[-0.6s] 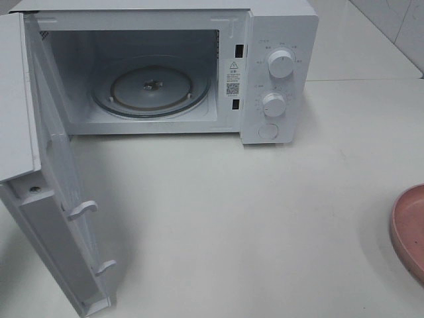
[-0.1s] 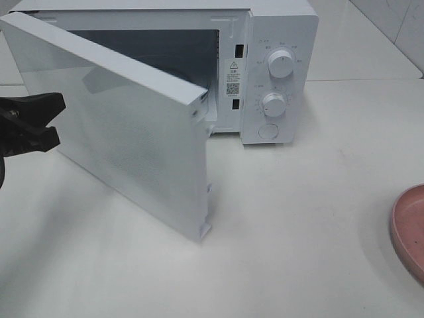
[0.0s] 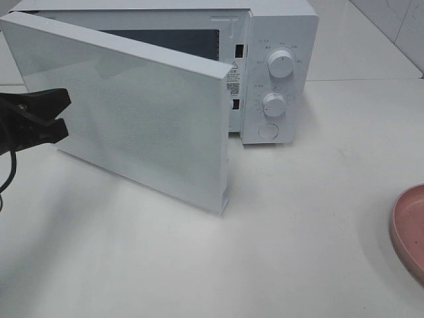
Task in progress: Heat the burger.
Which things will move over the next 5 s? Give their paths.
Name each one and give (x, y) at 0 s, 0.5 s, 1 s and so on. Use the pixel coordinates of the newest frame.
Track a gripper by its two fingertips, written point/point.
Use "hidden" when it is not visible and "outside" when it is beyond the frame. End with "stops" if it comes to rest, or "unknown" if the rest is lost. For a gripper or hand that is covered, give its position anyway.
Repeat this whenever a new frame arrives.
white microwave door: (128, 110) (132, 96) (134, 85) (134, 83) stops
black robot gripper: (69, 97)/(66, 129) (108, 84)/(113, 113) (144, 73)/(155, 99) (168, 69)/(180, 94) (191, 66)/(205, 88) (193, 98)/(207, 121) (161, 154)/(161, 185) (112, 174)/(104, 215) outside outside outside

